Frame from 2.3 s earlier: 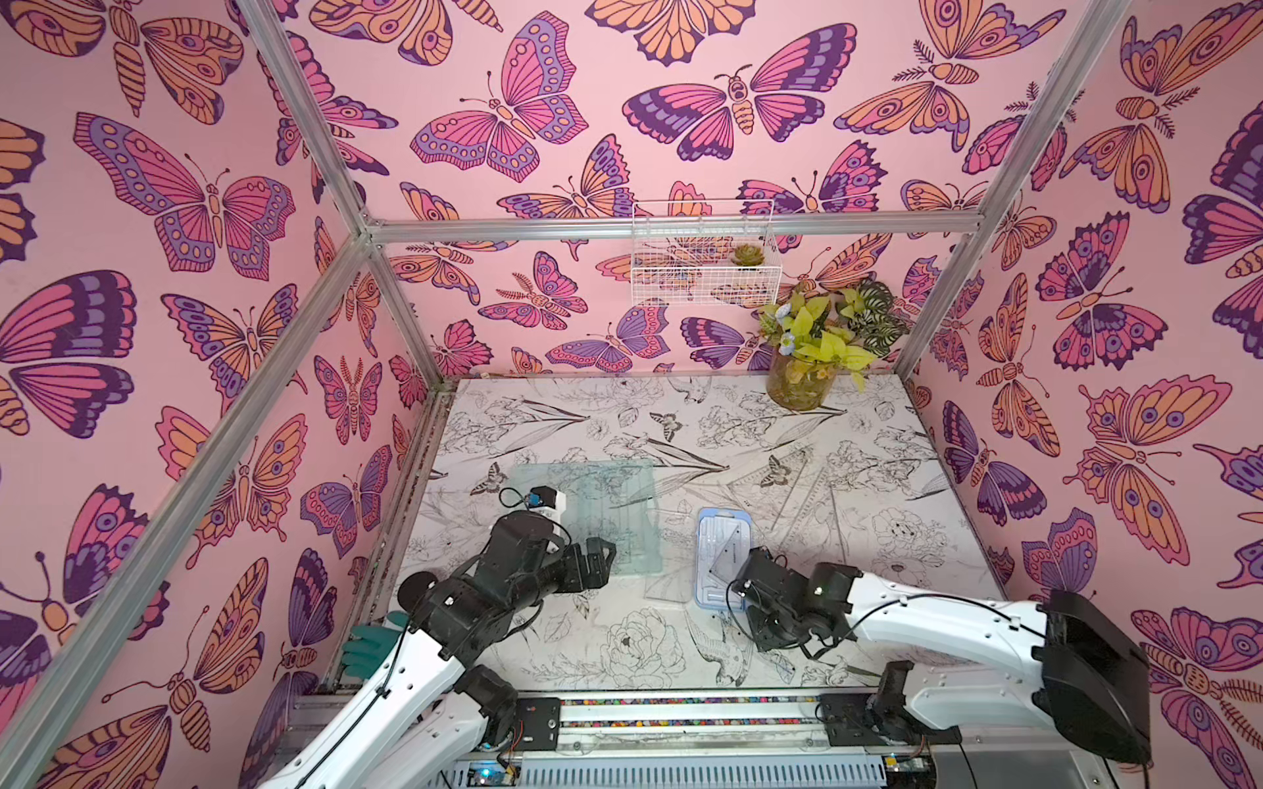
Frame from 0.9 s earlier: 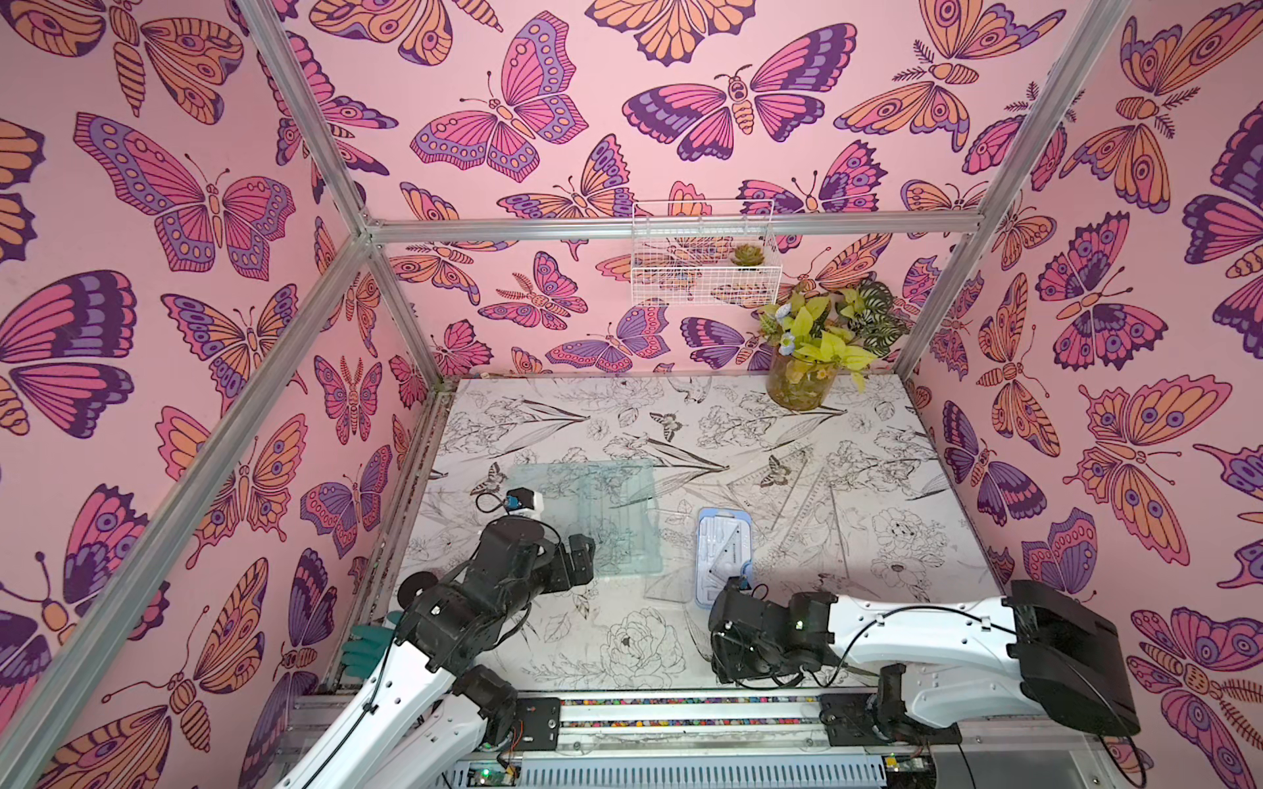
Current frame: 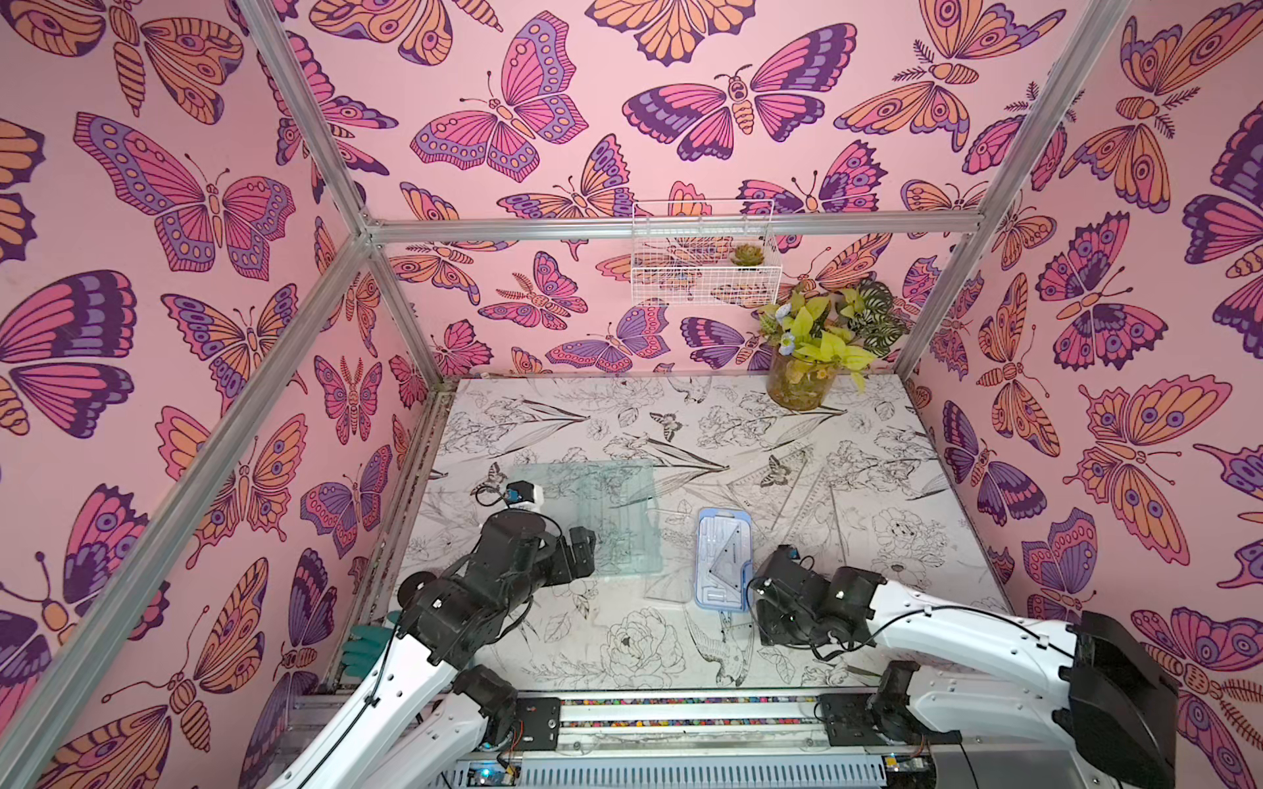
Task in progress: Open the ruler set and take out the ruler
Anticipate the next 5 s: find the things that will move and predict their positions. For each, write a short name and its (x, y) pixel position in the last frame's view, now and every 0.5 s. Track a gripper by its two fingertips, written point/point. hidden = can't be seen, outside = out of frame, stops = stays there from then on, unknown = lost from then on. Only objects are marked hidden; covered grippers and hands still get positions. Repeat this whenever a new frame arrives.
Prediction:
robot's right gripper: (760, 627)/(799, 626) (716, 646)/(765, 625) (718, 638)/(767, 619) (762, 628)/(815, 619) (754, 632)/(805, 619) (742, 635)/(789, 623) (772, 621)/(822, 619) (709, 574)/(754, 573) (688, 576)/(725, 576) (700, 571)/(730, 573) (702, 569)/(727, 570)

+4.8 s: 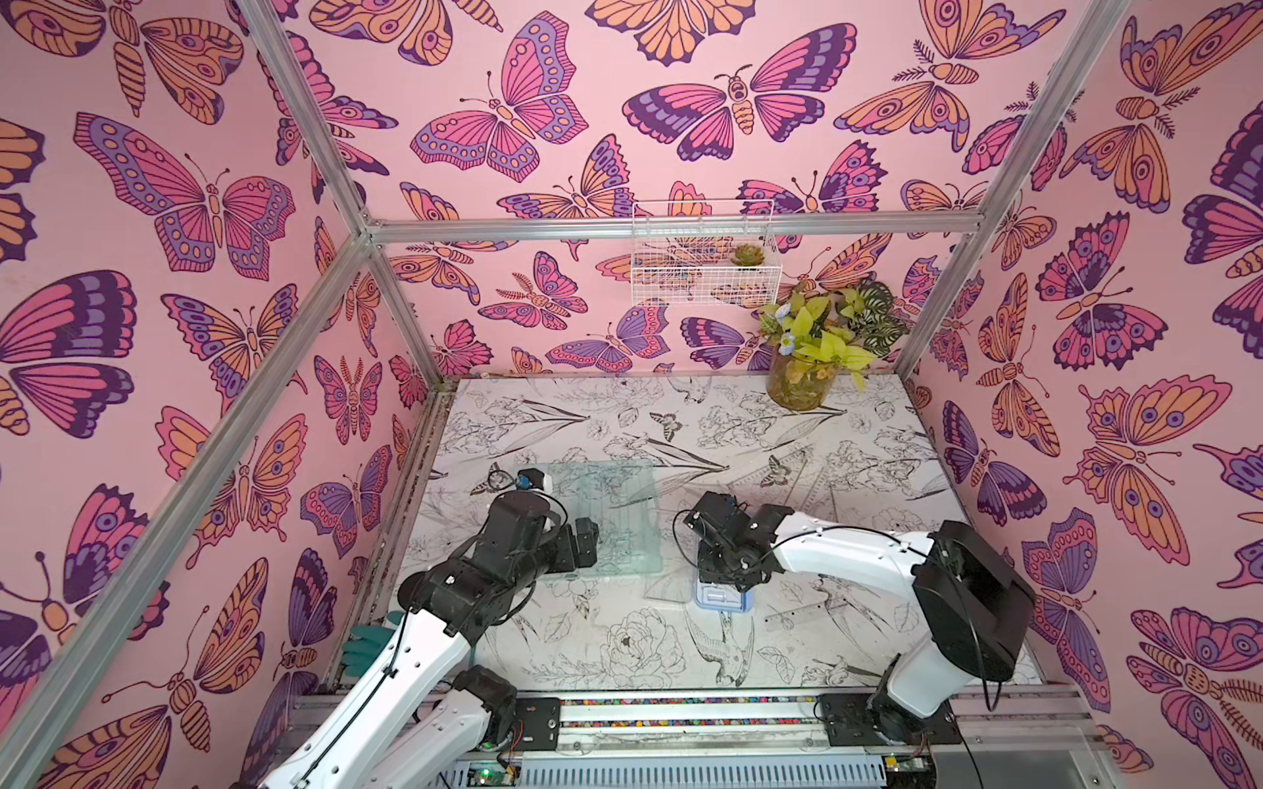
robot's right gripper: (703, 570)/(728, 572) (702, 572)/(729, 573) (700, 574)/(725, 573) (704, 573)/(723, 572) (705, 569)/(725, 569) (711, 570)/(734, 568) (723, 568)/(742, 565) (728, 569)/(746, 566) (726, 572)/(747, 567) (730, 575)/(755, 568) (736, 568)/(750, 564)

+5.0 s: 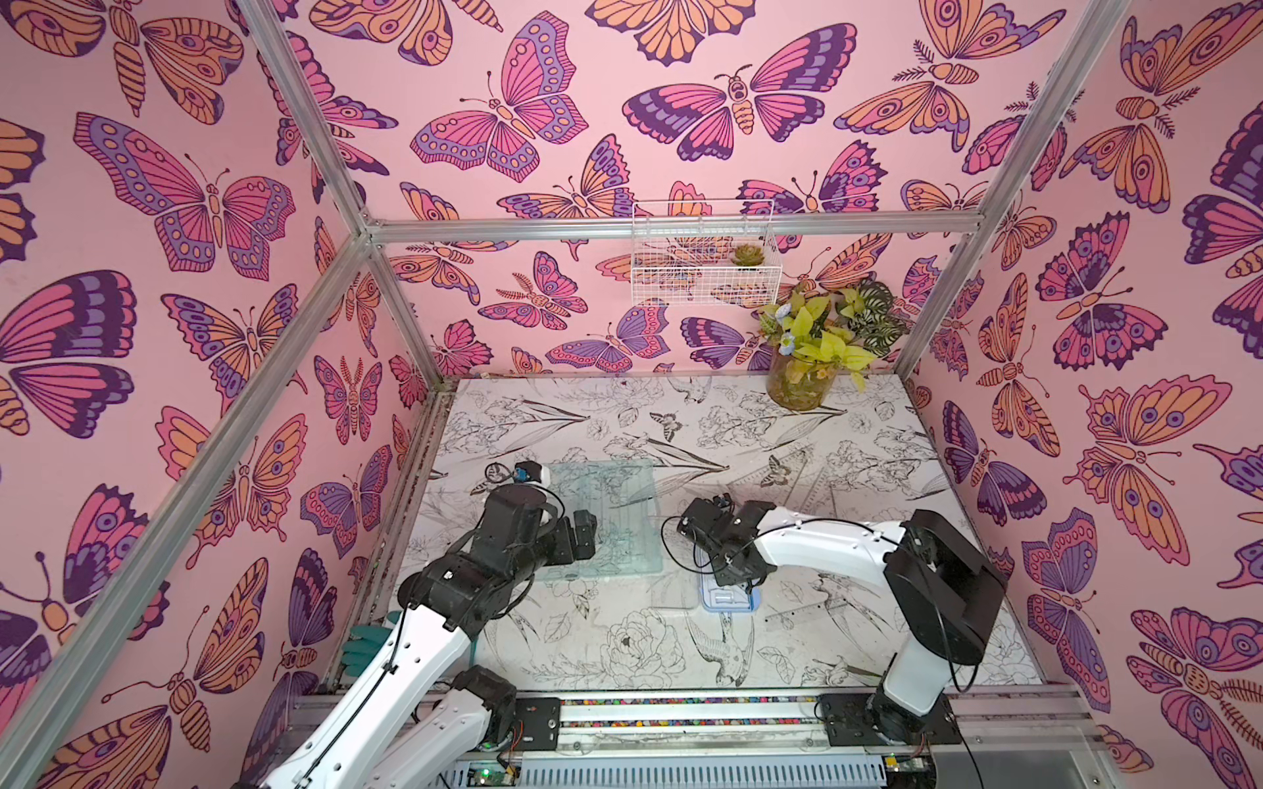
robot's right gripper: (736, 568)/(750, 564) (738, 565)/(747, 563) (729, 564)/(745, 560) (718, 565)/(742, 567) (714, 555)/(734, 562) (712, 559)/(734, 569) (706, 568)/(732, 572) (705, 569)/(728, 572) (712, 569)/(727, 571) stops

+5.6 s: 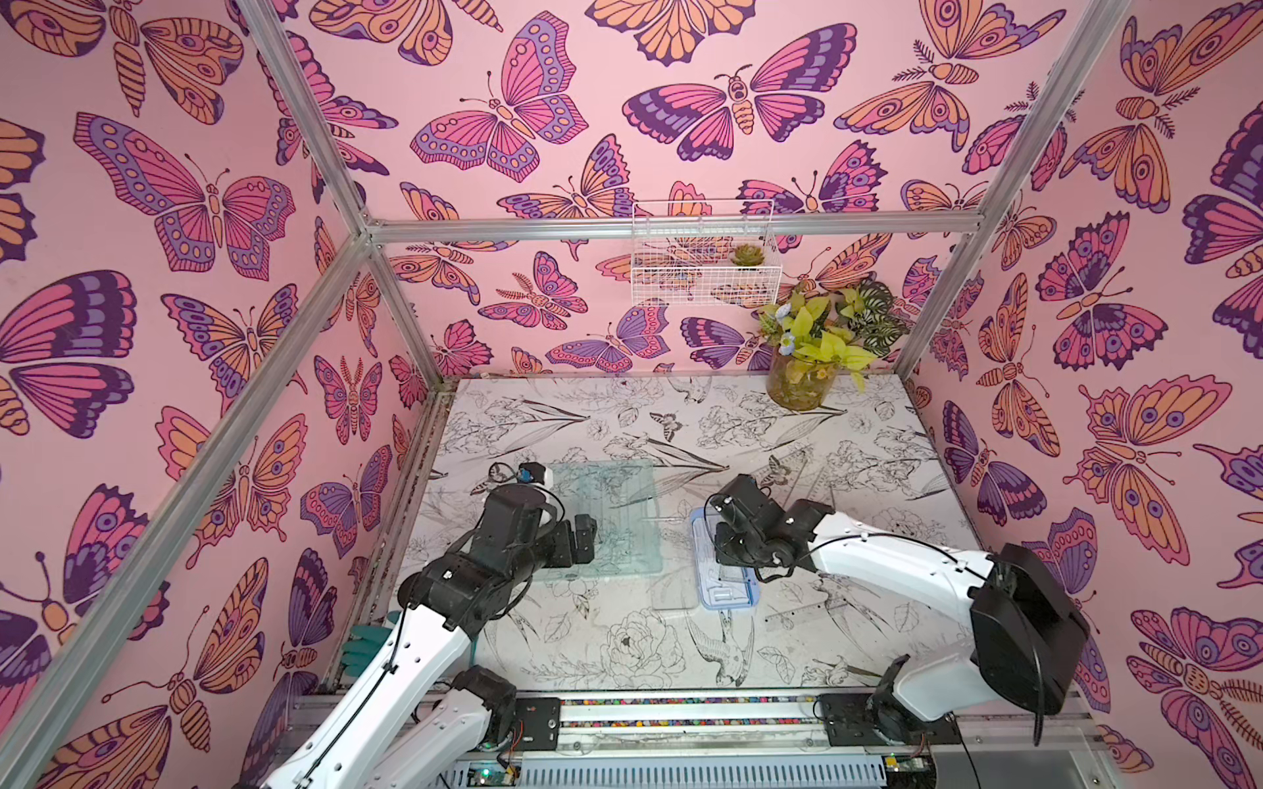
robot's right gripper: (721, 548)/(733, 549) (730, 556)/(752, 555) (734, 573)/(758, 568) (736, 569)/(755, 565) stops

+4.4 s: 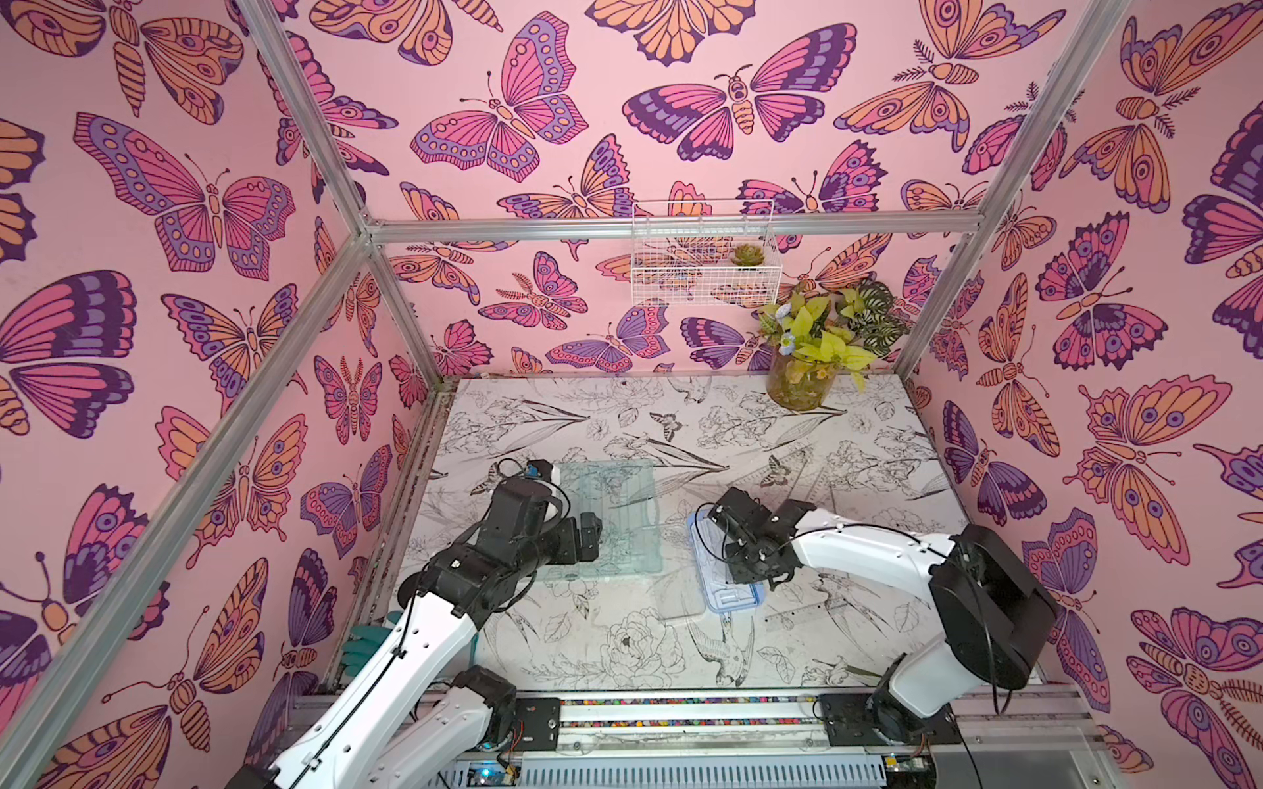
robot's left gripper: (548, 526)/(600, 524) (548, 526)/(600, 524) (548, 526)/(600, 524) (548, 526)/(600, 524) (547, 526)/(600, 524) (547, 526)/(600, 524) (548, 525)/(600, 523) (548, 525)/(600, 523) (567, 518)/(619, 526) (630, 505)/(676, 535) (634, 503)/(680, 533)
robot's right gripper: (743, 569)/(757, 566) (745, 566)/(753, 564) (744, 560)/(752, 558) (737, 565)/(751, 561) (737, 562)/(750, 559) (735, 557)/(749, 554) (741, 553)/(749, 552) (741, 547)/(749, 545) (776, 520)/(784, 520) (850, 528)/(858, 531) (875, 552)/(883, 556)

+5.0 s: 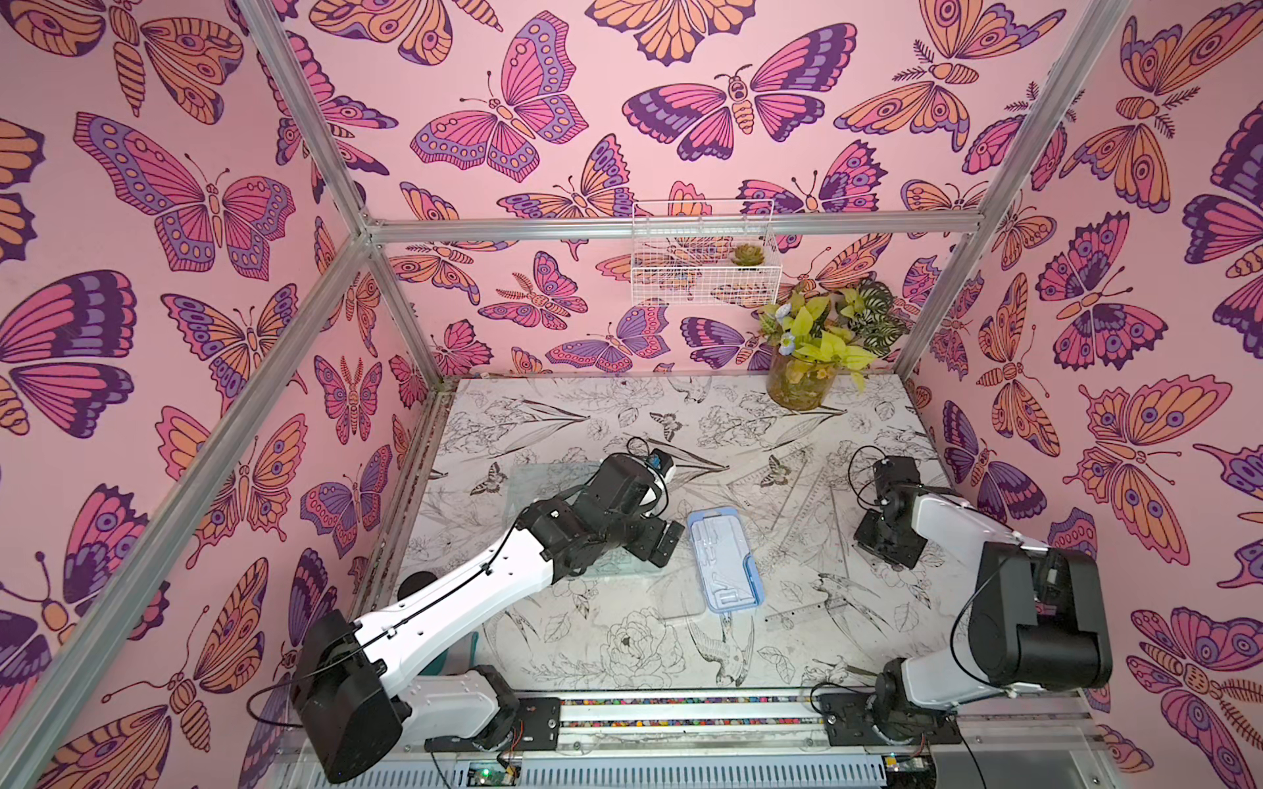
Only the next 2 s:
robot's left gripper: (634, 503)/(680, 533) (610, 491)/(660, 514) (487, 483)/(541, 471) (482, 495)/(531, 483) (495, 488)/(543, 486)
robot's right gripper: (875, 552)/(883, 556) (869, 543)/(891, 556) (836, 476)/(864, 481) (824, 496)/(850, 496) (831, 474)/(862, 476)

